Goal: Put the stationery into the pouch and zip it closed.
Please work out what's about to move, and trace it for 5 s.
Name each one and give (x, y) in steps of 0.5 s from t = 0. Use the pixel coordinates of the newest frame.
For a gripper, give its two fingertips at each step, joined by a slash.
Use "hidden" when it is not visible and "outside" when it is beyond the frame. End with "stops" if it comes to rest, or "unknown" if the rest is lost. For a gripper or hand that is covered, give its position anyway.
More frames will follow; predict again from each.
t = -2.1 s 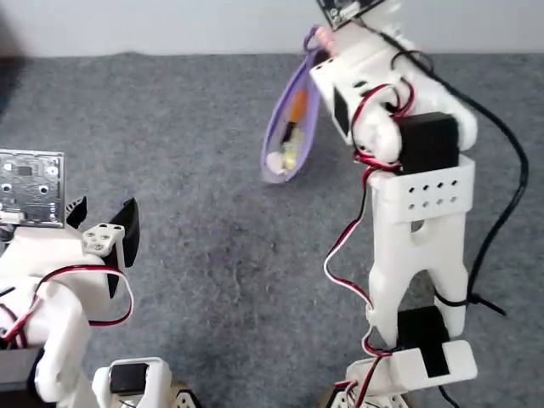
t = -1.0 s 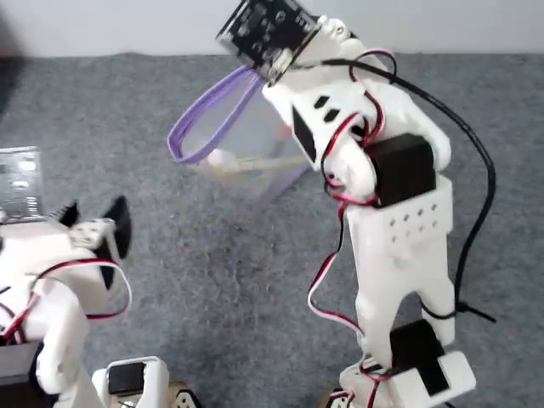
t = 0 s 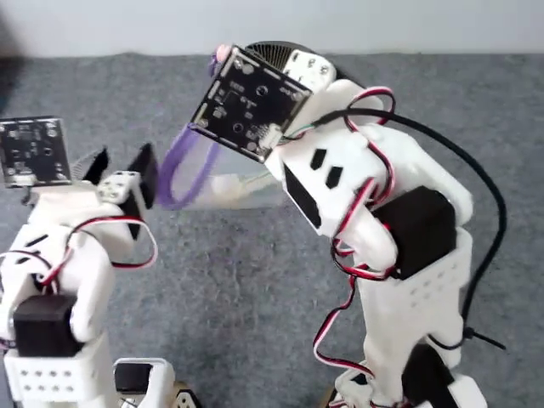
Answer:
translucent purple zipper pouch: (228, 160) (196, 155) (212, 160) (225, 165) (236, 170) (242, 176) (243, 186) (252, 188) (249, 183) (247, 179) (243, 185)
left gripper: (105, 148)/(150, 142) (192, 168)/(234, 176) (145, 171)/(188, 170) (143, 182)/(186, 182) (171, 199)/(211, 205) (204, 211)/(243, 223) (202, 190)/(238, 201) (156, 176)/(195, 183) (126, 177)/(165, 179) (107, 179)/(146, 181) (111, 188)/(163, 210)
right gripper: (235, 62)/(246, 48) (225, 68)/(235, 55) (225, 69)/(235, 56) (225, 83)/(236, 70) (225, 104)/(237, 93) (223, 125)/(236, 114) (216, 150)/(231, 140) (213, 159)/(227, 150) (215, 173)/(225, 164) (215, 184)/(220, 172) (216, 188)/(218, 176)

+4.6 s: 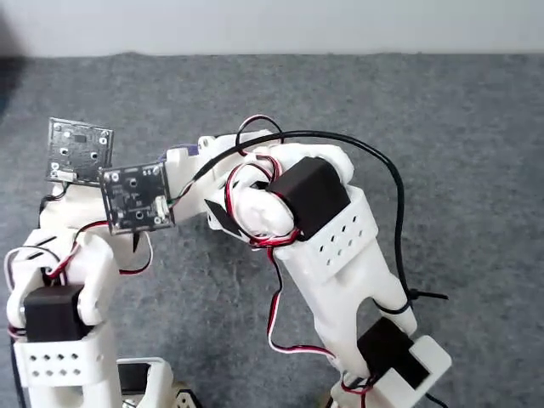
translucent purple zipper pouch: (246, 178) (242, 187) (236, 195) (229, 196) (228, 196) (213, 198) (195, 200) (181, 212) (181, 214) (179, 216) (178, 218)
left gripper: (104, 179)/(143, 181) (113, 190)/(168, 217) (119, 202)/(188, 252) (115, 208)/(190, 257) (128, 208)/(207, 240) (141, 206)/(203, 226) (154, 204)/(193, 214) (163, 204)/(195, 201) (157, 196)/(207, 196) (139, 185)/(196, 191) (147, 180)/(189, 184)
right gripper: (214, 185)/(219, 173) (216, 189)/(217, 177) (217, 193)/(215, 181) (211, 194)/(209, 182) (210, 192)/(207, 181) (208, 183)/(207, 171) (206, 171)/(206, 159) (204, 161)/(206, 150) (203, 162)/(205, 150) (203, 160)/(205, 148) (212, 145)/(213, 133)

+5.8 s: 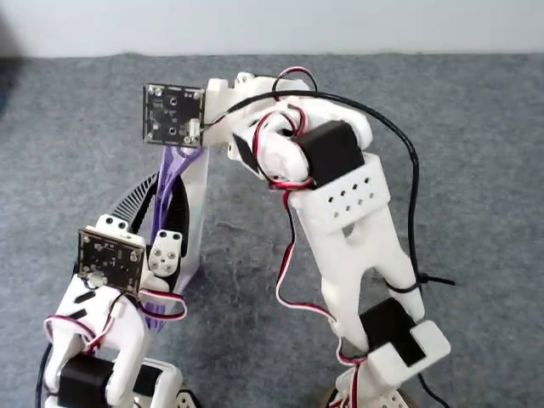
translucent purple zipper pouch: (177, 221) (175, 222) (173, 224) (174, 225) (175, 227) (175, 205) (184, 175) (209, 189) (231, 206) (240, 206) (241, 203)
left gripper: (160, 172)/(178, 174) (156, 172)/(175, 175) (153, 172)/(172, 175) (155, 172)/(174, 175) (156, 172)/(176, 175) (152, 172)/(176, 176) (146, 171)/(176, 174) (144, 168)/(170, 170) (131, 168)/(156, 171) (111, 172)/(136, 171) (114, 175)/(139, 175)
right gripper: (225, 121)/(226, 109) (230, 102)/(229, 91) (235, 83)/(231, 73) (219, 73)/(219, 58) (203, 62)/(208, 43) (194, 56)/(201, 34) (189, 64)/(190, 34) (203, 84)/(203, 50) (255, 107)/(272, 88) (329, 135)/(352, 120) (383, 166)/(406, 156)

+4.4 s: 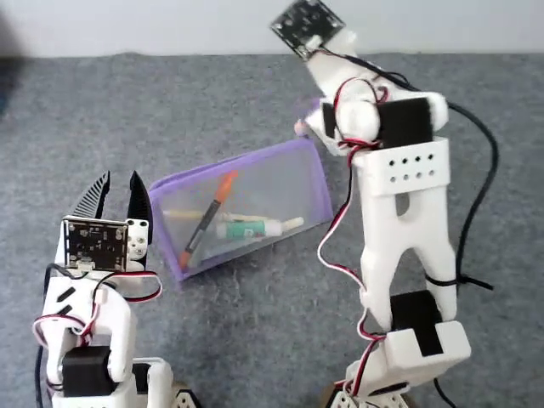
translucent purple zipper pouch: (240, 207) (241, 203) (241, 203) (241, 203) (241, 203) (234, 197) (223, 187) (220, 166) (216, 179) (213, 187) (211, 184)
left gripper: (110, 171)/(135, 170) (114, 175)/(139, 175) (114, 175)/(139, 175) (116, 177)/(140, 177) (117, 179)/(141, 179) (110, 173)/(134, 172) (96, 163)/(122, 161) (69, 156)/(102, 152) (79, 161)/(124, 163) (118, 166)/(174, 181) (150, 153)/(203, 180)
right gripper: (314, 127)/(337, 112) (389, 163)/(413, 153) (359, 177)/(379, 167) (350, 178)/(366, 169) (340, 180)/(352, 171) (321, 147)/(328, 138) (294, 92)/(298, 82) (261, 48)/(257, 30) (240, 80)/(232, 61) (226, 85)/(218, 66) (218, 91)/(210, 71)

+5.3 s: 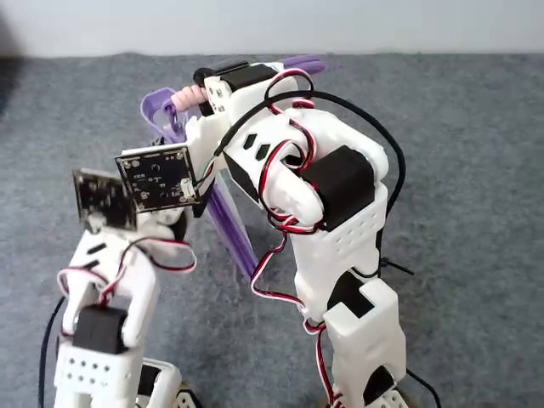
translucent purple zipper pouch: (206, 185) (204, 194) (197, 195) (187, 202) (183, 219) (182, 222) (183, 224) (183, 224) (177, 228) (172, 231) (170, 231)
left gripper: (163, 138)/(214, 174) (168, 127)/(192, 143) (171, 127)/(189, 137) (158, 139)/(178, 143) (164, 150)/(184, 153) (161, 155)/(181, 158) (161, 158)/(185, 162) (162, 158)/(185, 162) (151, 161)/(173, 163) (143, 163)/(166, 165) (140, 164)/(163, 166)
right gripper: (208, 99)/(200, 78) (208, 99)/(200, 78) (212, 96)/(204, 75) (237, 76)/(229, 58) (250, 59)/(241, 41) (242, 64)/(233, 44) (238, 66)/(229, 45) (239, 66)/(229, 46) (256, 51)/(248, 31) (261, 53)/(259, 32) (248, 74)/(256, 52)

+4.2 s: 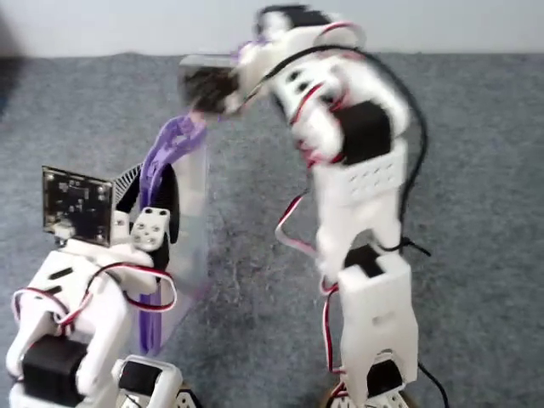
right gripper: (269, 41)/(261, 20) (256, 61)/(258, 40) (243, 82)/(254, 60) (227, 116)/(247, 92) (200, 202)/(226, 171) (189, 225)/(214, 197) (189, 205)/(207, 187) (194, 180)/(207, 167) (202, 152)/(212, 140) (216, 134)/(224, 122) (240, 117)/(249, 105)

